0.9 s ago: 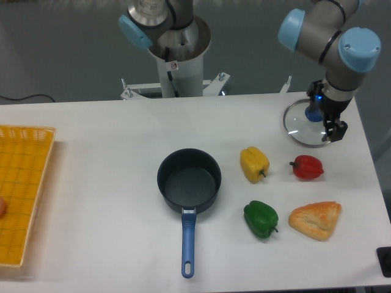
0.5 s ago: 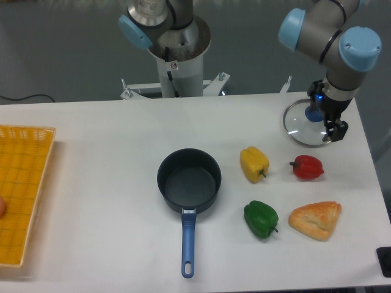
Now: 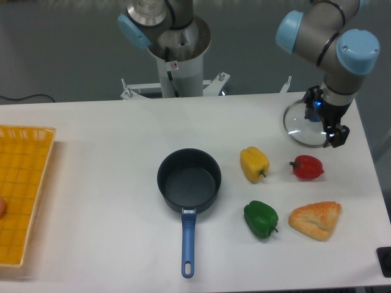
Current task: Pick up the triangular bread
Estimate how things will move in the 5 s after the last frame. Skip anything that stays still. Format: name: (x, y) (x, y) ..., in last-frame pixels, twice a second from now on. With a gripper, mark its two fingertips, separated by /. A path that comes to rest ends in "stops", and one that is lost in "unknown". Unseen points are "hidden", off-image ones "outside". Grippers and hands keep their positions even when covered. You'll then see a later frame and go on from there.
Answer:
triangular bread: (316, 220) (316, 220) (316, 220) (316, 220) (316, 220) (316, 220) (315, 221) (314, 219) (311, 212) (295, 197) (286, 183)
gripper: (325, 146)/(308, 120) (320, 152)/(297, 128) (317, 173)/(294, 148) (317, 194)/(295, 168) (334, 213)/(310, 187) (338, 225)/(314, 199) (332, 228)/(311, 203) (323, 218)/(316, 209) (318, 208)/(317, 207) (301, 193)/(300, 191) (291, 179)/(290, 177)

